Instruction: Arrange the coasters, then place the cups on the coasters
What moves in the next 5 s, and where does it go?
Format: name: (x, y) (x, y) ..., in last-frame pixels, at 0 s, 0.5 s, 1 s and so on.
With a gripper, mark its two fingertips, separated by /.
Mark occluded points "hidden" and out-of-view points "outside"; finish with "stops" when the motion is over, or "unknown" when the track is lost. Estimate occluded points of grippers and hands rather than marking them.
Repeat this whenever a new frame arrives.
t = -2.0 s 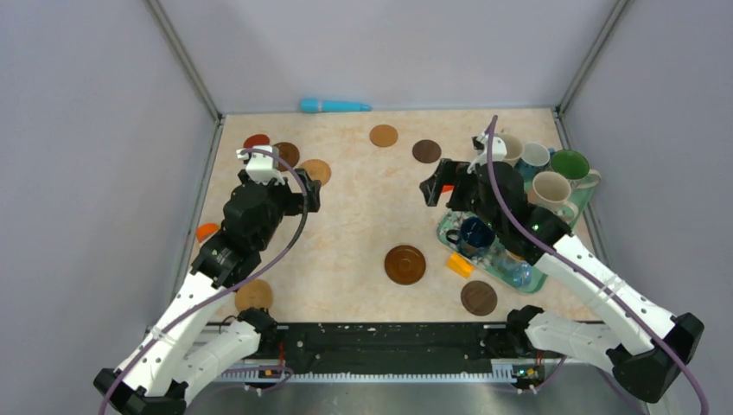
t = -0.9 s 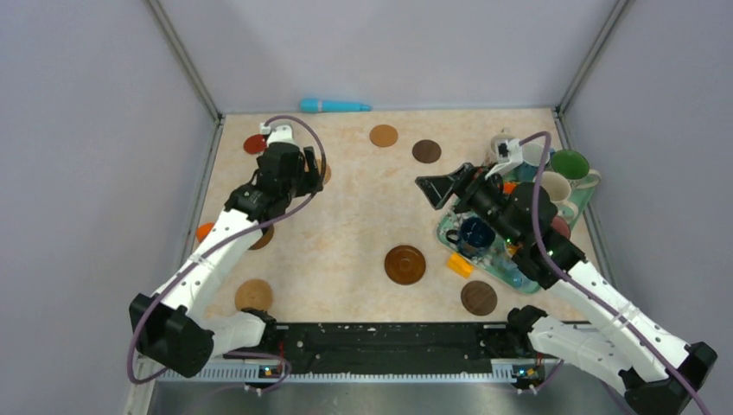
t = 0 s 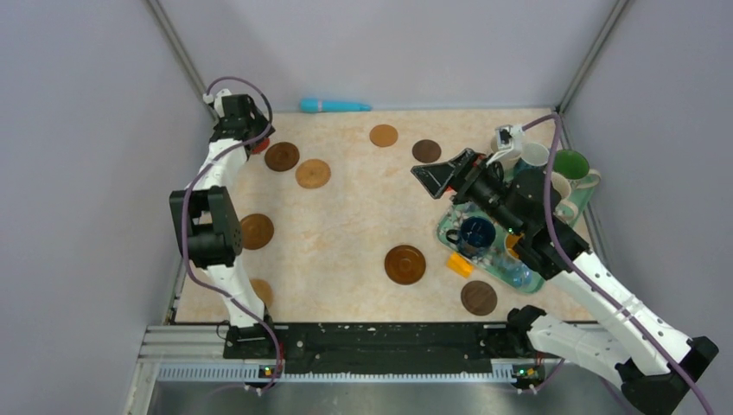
dark brown ridged coaster: (282, 156) (282, 156) (282, 156) (283, 156) (297, 152) (329, 147) (340, 148) stops
robot's left gripper: (247, 145)/(266, 129) (254, 140)/(270, 126) (274, 140)/(286, 128) (287, 148)/(300, 136) (309, 147)/(321, 136) (343, 146)/(356, 137) (355, 147)/(368, 138) (344, 138)/(361, 129) (319, 182)/(348, 178) (274, 194)/(309, 192) (265, 192)/(301, 188)
robot's right gripper: (414, 166)/(437, 168) (404, 178)/(431, 183) (402, 180)/(429, 184) (403, 183)/(430, 186) (403, 183)/(432, 186) (404, 184)/(433, 187) (405, 188)/(433, 191) (402, 189)/(429, 191) (413, 162)/(418, 162) (403, 136)/(404, 136) (390, 137)/(390, 137)

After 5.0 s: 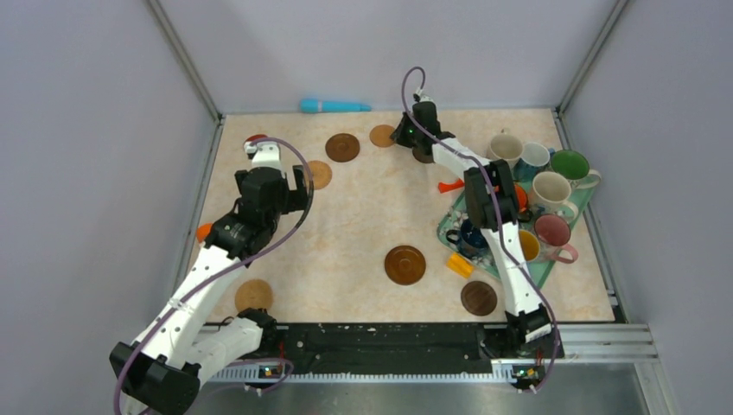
small tan coaster: (384, 135) (384, 135) (383, 153) (379, 170) (368, 174) (362, 174) stops
robot's left gripper: (265, 192)/(301, 188) (271, 193)/(307, 189) (271, 191)/(305, 188) (271, 190)/(306, 187) (275, 190)/(308, 188) (275, 191)/(309, 188) (282, 196)/(314, 192) (289, 195)/(312, 184) (288, 181)/(306, 169) (291, 173)/(310, 163) (293, 177)/(311, 168)
robot's right gripper: (390, 138)/(390, 138) (387, 140)/(387, 140) (376, 163)/(376, 163) (368, 176)/(368, 176) (357, 179)/(358, 179) (350, 177)/(351, 177) (351, 176)/(351, 176) (380, 170)/(383, 171) (394, 189)/(398, 188) (397, 189)/(402, 188) (402, 190)/(407, 189)

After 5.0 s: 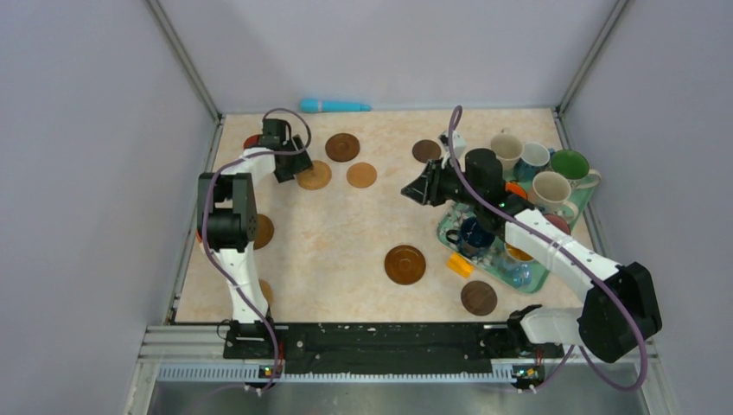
small dark walnut coaster: (426, 151) (426, 151) (426, 151) (426, 151) (426, 151) (426, 151) (426, 152) (424, 156) (423, 159) (404, 179) (392, 195)
robot's left gripper: (294, 177)/(312, 168) (302, 175)/(318, 165) (305, 174)/(320, 164) (303, 174)/(319, 164) (298, 151)/(325, 143) (288, 201)/(321, 200) (278, 200)/(312, 198) stops
robot's right gripper: (402, 190)/(407, 189) (406, 191)/(412, 190) (407, 190)/(413, 188) (411, 185)/(417, 185) (422, 178)/(428, 179) (422, 155)/(422, 155) (423, 152)/(423, 152) (423, 157)/(423, 157) (415, 164)/(415, 164) (395, 189)/(395, 189) (384, 199)/(384, 199)

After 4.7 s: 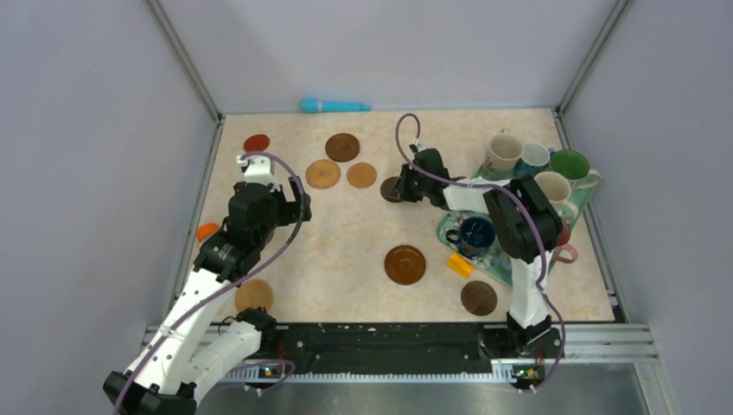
small dark walnut coaster: (395, 189) (388, 199) (386, 202) stops
robot's left gripper: (273, 200)/(308, 197) (273, 201)/(308, 197) (273, 201)/(308, 197) (273, 201)/(308, 197) (273, 202)/(308, 198) (274, 203)/(307, 199) (259, 188)/(285, 172) (246, 146)/(262, 128) (240, 144)/(248, 128) (242, 139)/(248, 123) (244, 139)/(250, 123)
robot's right gripper: (389, 196)/(389, 196) (378, 203)/(378, 203) (374, 199)/(374, 199) (371, 194)/(372, 194) (374, 193)/(374, 193) (382, 189)/(384, 188) (393, 202)/(414, 199) stops

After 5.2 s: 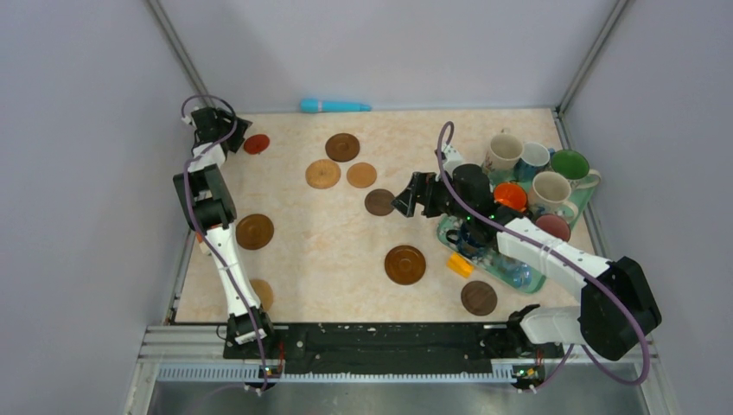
red coaster: (257, 143) (267, 148) (282, 155) (283, 156) (286, 166) (283, 192) (281, 202) (281, 203) (281, 203) (290, 201) (307, 198)
robot's left gripper: (245, 139)/(251, 123) (257, 141)/(265, 127) (271, 149)/(280, 134) (277, 140)/(284, 125) (288, 153)/(296, 140) (290, 177)/(299, 165) (285, 189)/(295, 177) (266, 197)/(279, 185) (265, 204)/(277, 193) (275, 202)/(284, 194) (294, 202)/(303, 195)
robot's right gripper: (391, 202)/(415, 199) (391, 202)/(415, 200) (392, 203)/(416, 200) (392, 203)/(416, 200) (393, 202)/(417, 199) (398, 207)/(421, 205) (401, 209)/(423, 206) stops

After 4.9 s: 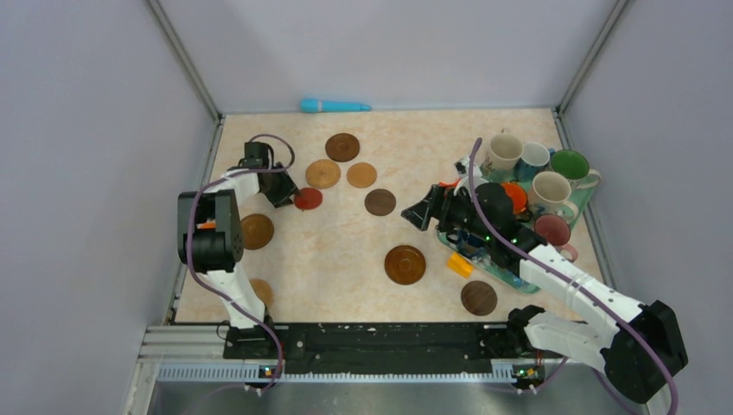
red coaster: (307, 198) (308, 198) (319, 201) (331, 204) (335, 206) stops
large brown wooden coaster: (254, 232) (254, 232) (254, 232) (254, 232) (254, 232) (254, 232) (254, 232) (254, 232) (254, 232) (254, 232) (266, 222)
robot's left gripper: (293, 202)/(302, 195) (293, 200)/(302, 193) (297, 194)/(306, 187) (317, 198)/(326, 191) (321, 202)/(330, 196) (333, 219)/(344, 213) (336, 214)/(347, 208) (315, 210)/(332, 202) (261, 230)/(276, 218) (266, 235)/(281, 223) (275, 219)/(289, 208)

